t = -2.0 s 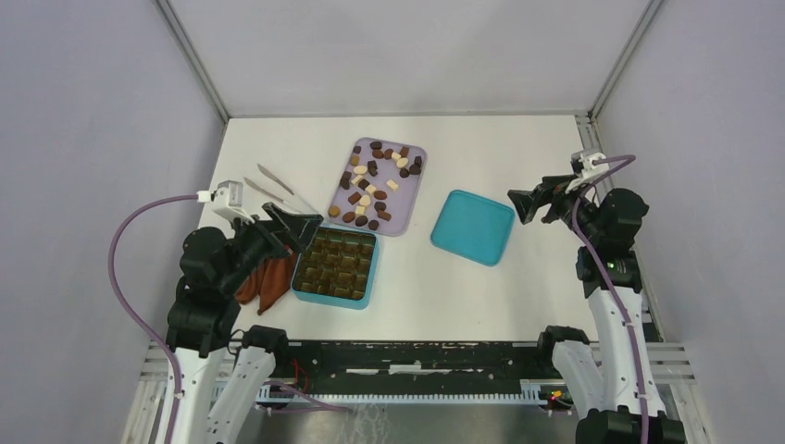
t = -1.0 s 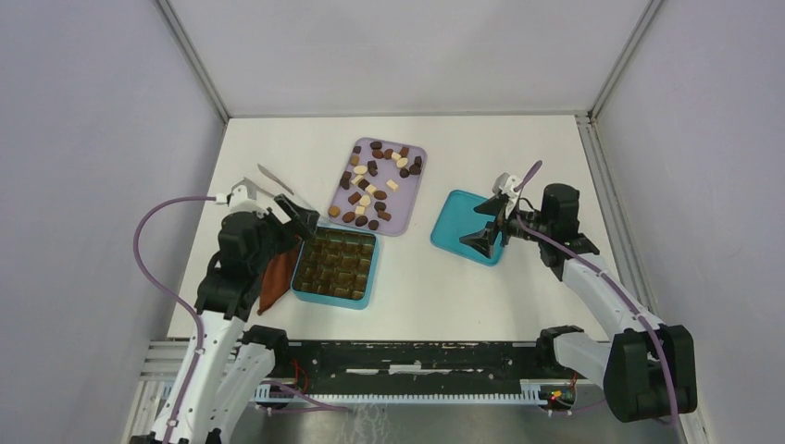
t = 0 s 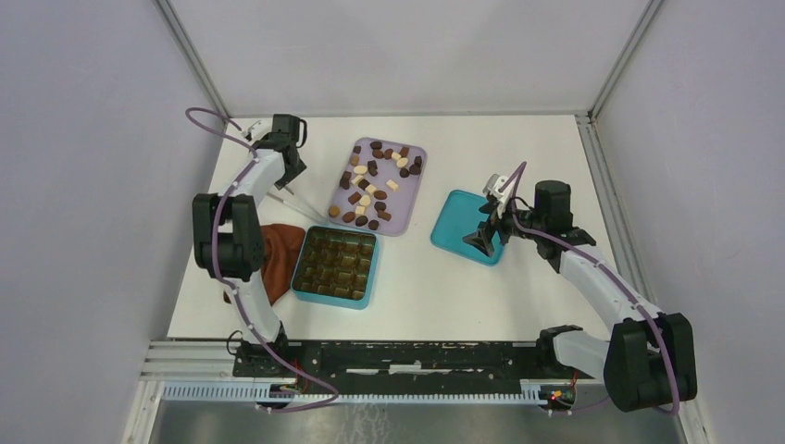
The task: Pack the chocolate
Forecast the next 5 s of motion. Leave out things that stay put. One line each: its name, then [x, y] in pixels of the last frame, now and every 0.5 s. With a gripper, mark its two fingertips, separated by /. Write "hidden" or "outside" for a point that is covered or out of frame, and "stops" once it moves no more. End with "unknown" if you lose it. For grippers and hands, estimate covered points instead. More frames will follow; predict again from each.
metal tongs with white handle: [283, 194] [283, 194] [285, 196] [285, 198] [282, 188] [319, 173] [402, 178] [436, 198] [449, 202] stops
robot's left gripper: [280, 184]/[292, 174] [280, 193]/[291, 183] [284, 191]/[289, 187] [282, 190]/[282, 190] [272, 169]/[272, 169] [332, 156]/[332, 156] [414, 174]/[414, 174] [444, 206]/[444, 206] [462, 213]/[462, 213] [461, 215]/[461, 215] [456, 224]/[456, 224]
robot's right gripper: [463, 238]/[477, 210] [464, 239]/[478, 211] [464, 239]/[478, 211] [464, 239]/[478, 211] [461, 241]/[474, 213] [456, 244]/[464, 214] [459, 218]/[466, 187] [452, 224]/[452, 190] [448, 229]/[447, 199] [453, 241]/[450, 204] [451, 240]/[447, 208]

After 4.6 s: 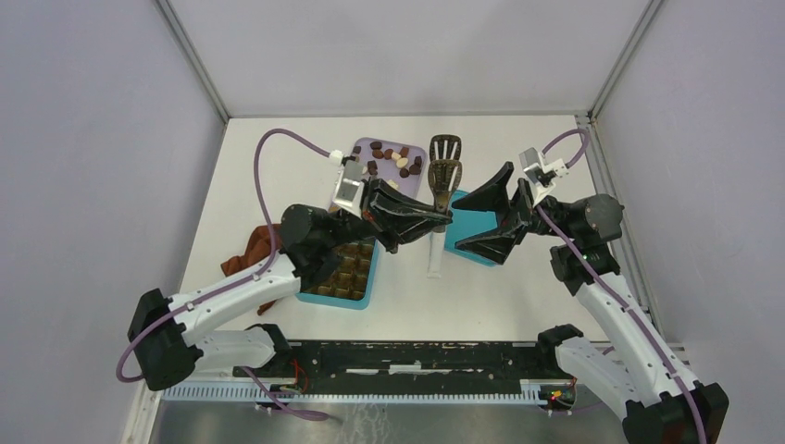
metal tongs with white handle: [442, 201] [450, 204] [459, 206] [456, 202] [448, 198] [427, 183] [437, 175] [444, 178] stops
robot's left gripper: [453, 216]/[453, 216] [463, 227]/[463, 227] [472, 226]/[472, 226] [473, 228]/[473, 228] [454, 219]/[454, 219] [445, 198]/[445, 198] [450, 188]/[450, 188] [454, 187]/[454, 187] [457, 181]/[457, 181] [456, 178]/[456, 178] [453, 174]/[453, 174]
robot's right gripper: [455, 242]/[452, 204] [448, 239]/[444, 209] [439, 220]/[439, 220] [436, 214]/[436, 214] [457, 217]/[457, 190] [451, 243]/[448, 207] [441, 236]/[440, 206] [437, 233]/[429, 209] [431, 229]/[425, 206] stops

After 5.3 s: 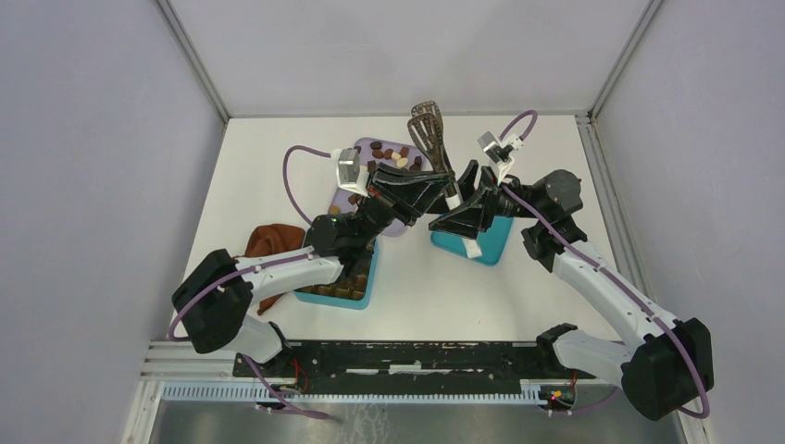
metal tongs with white handle: [446, 175] [449, 174] [452, 174] [452, 184] [455, 192] [456, 198] [456, 202] [459, 199] [456, 190] [454, 193] [453, 200]
purple tray of chocolates: [378, 185] [378, 185] [378, 185] [378, 185] [378, 185] [378, 185] [378, 185] [385, 188] [392, 191] stops
brown chocolate piece: hidden hidden hidden [384, 216] [384, 216] [384, 216] [384, 216] [397, 217] [406, 219] stops
robot's left gripper: [453, 172]/[453, 172] [446, 162]/[447, 180] [404, 184]/[420, 201] [351, 197]/[376, 199] [336, 172]/[355, 169] [331, 192]/[341, 191] [336, 193]/[339, 193] [346, 201]/[346, 201] [352, 204]/[356, 204] [337, 172]/[353, 174] [318, 208]/[341, 213]
robot's right gripper: [428, 224]/[425, 209] [428, 222]/[426, 211] [437, 216]/[436, 206] [442, 221]/[445, 211] [448, 226]/[452, 217] [451, 229]/[454, 219] [450, 233]/[454, 224] [456, 232]/[460, 223] [461, 215]/[466, 207] [463, 217]/[468, 209] [462, 222]/[466, 215]

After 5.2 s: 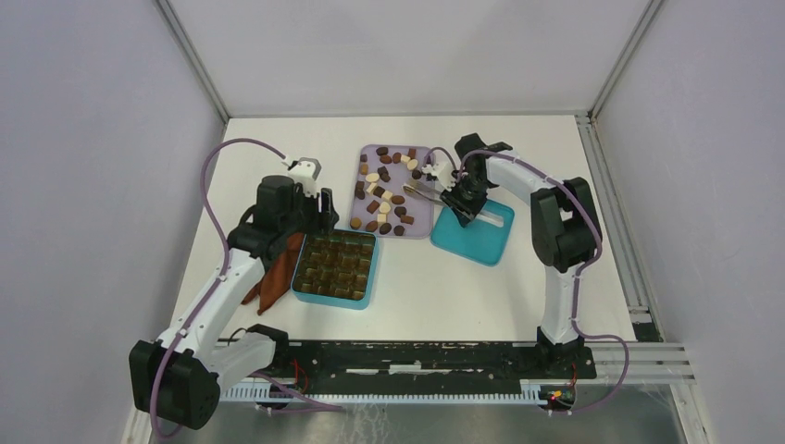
teal box with compartments: [336, 266] [336, 266] [336, 266] [336, 266] [336, 266] [336, 266] [336, 266] [337, 267] [347, 269] [364, 271] [365, 271]
robot's left gripper: [315, 212]/[338, 217] [315, 212]/[336, 216] [323, 211]/[338, 215] [340, 222]/[356, 226] [347, 235]/[360, 236] [348, 258]/[356, 257] [355, 273]/[355, 273] [363, 277]/[363, 277] [379, 279]/[379, 279] [403, 272]/[403, 272] [380, 237]/[404, 246]

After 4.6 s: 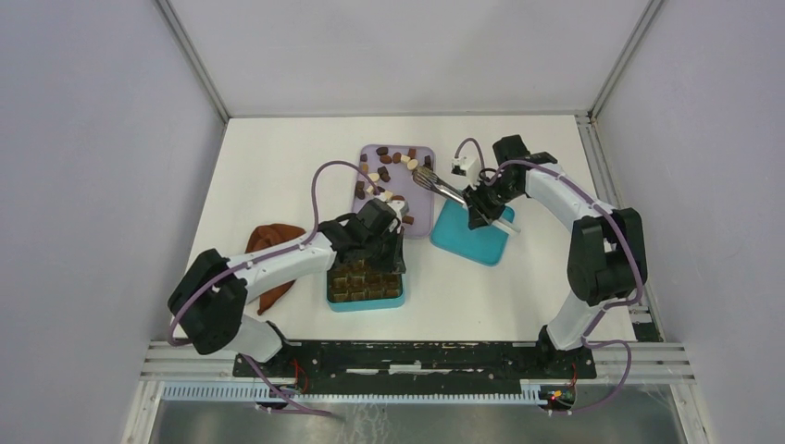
metal tongs with white handle: [464, 200] [461, 200] [455, 207] [446, 229] [441, 244] [443, 243] [453, 228] [462, 214] [464, 217] [464, 221] [461, 224]
white chocolate piece: [421, 177] [417, 177] [407, 187] [393, 217] [387, 237] [389, 238] stops
robot's left gripper: [403, 270]/[405, 270] [370, 227]/[400, 239] [311, 209]/[348, 220] [290, 211]/[328, 216] [288, 210]/[326, 216] [289, 210]/[327, 216] [289, 210]/[327, 215] [308, 214]/[345, 219] [321, 221]/[357, 226] [306, 222]/[343, 229] [306, 223]/[343, 230]
robot's right gripper: [469, 226]/[473, 221] [469, 225]/[472, 219] [461, 229]/[463, 222] [454, 256]/[455, 248] [455, 260]/[456, 252] [456, 260]/[457, 252] [454, 261]/[455, 251] [472, 237]/[475, 228] [477, 241]/[479, 233] stops

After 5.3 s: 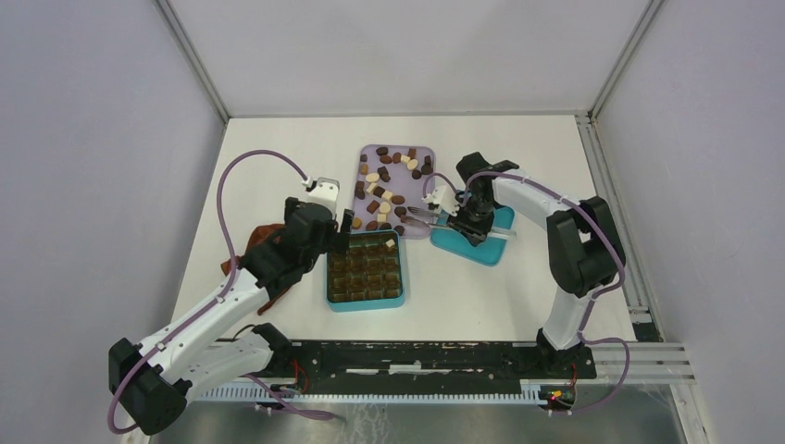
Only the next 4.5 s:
metal tongs with white handle: [459, 224] [454, 223] [454, 222] [457, 222] [457, 222] [456, 222] [456, 222] [459, 214] [456, 205] [449, 206]
brown chocolate piece: [407, 220] [407, 220] [407, 220] [407, 220] [407, 220] [407, 218] [408, 215] [410, 202] [402, 195] [400, 194]
robot's right gripper: [473, 244]/[475, 235] [469, 243]/[471, 235] [470, 240]/[473, 233] [471, 239]/[473, 233] [472, 242]/[475, 233] [471, 241]/[474, 232] [471, 238]/[472, 236] [471, 234]/[473, 230] [466, 226]/[469, 218] [459, 226]/[463, 218]

